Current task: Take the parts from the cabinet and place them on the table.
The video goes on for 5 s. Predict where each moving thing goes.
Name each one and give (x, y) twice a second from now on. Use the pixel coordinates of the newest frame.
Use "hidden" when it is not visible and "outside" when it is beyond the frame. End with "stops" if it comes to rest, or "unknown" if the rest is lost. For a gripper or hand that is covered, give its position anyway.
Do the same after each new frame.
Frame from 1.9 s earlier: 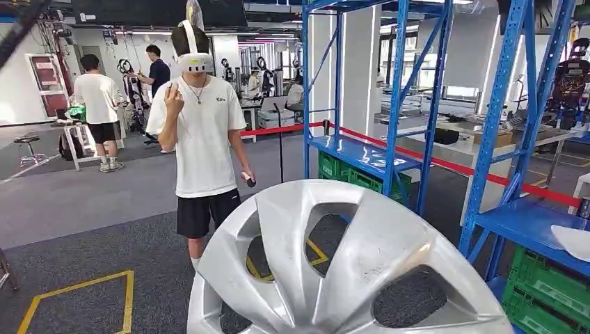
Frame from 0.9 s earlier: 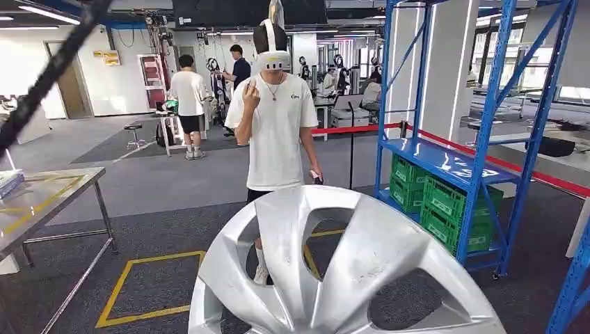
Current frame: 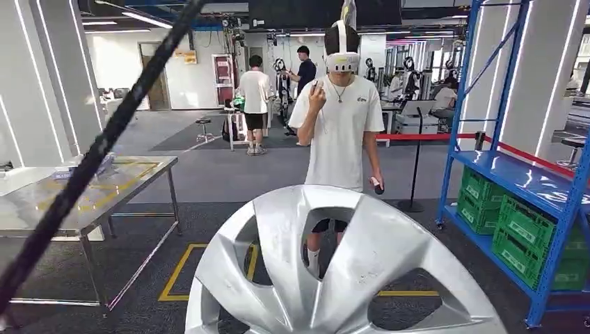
silver wheel cover: (334, 275) (334, 272) (334, 271) (335, 270) (332, 271) (329, 272) (327, 271) (325, 270) (326, 272) (311, 287) (298, 309)

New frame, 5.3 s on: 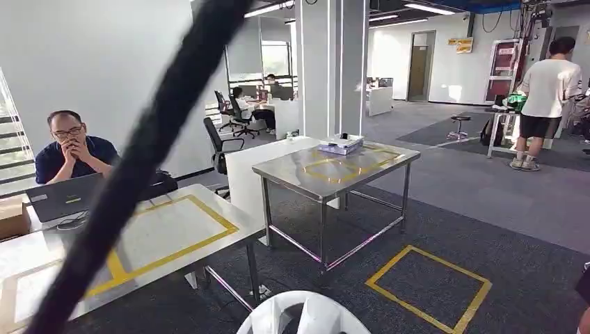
silver wheel cover: (303, 316) (309, 314) (313, 313) (313, 313) (312, 313) (311, 314) (312, 312) (317, 298) (311, 291) (308, 291) (306, 290)

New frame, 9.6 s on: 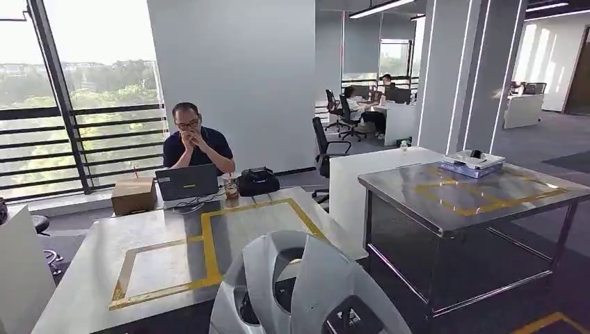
silver wheel cover: (304, 290) (309, 284) (304, 279) (302, 281) (299, 281) (300, 284) (300, 283) (300, 282) (298, 281) (295, 281) (293, 280)

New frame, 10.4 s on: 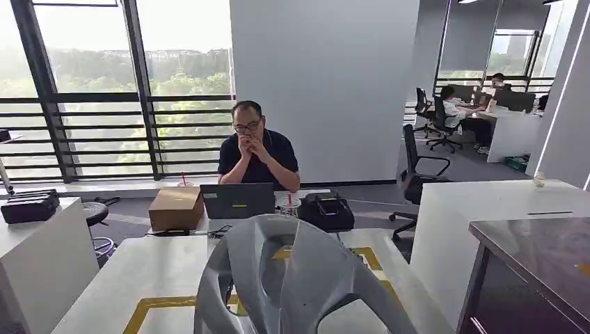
silver wheel cover: (298, 283) (327, 284) (339, 284) (369, 281) (396, 284) hidden (420, 326) (430, 322) (446, 316) (457, 311) (454, 314)

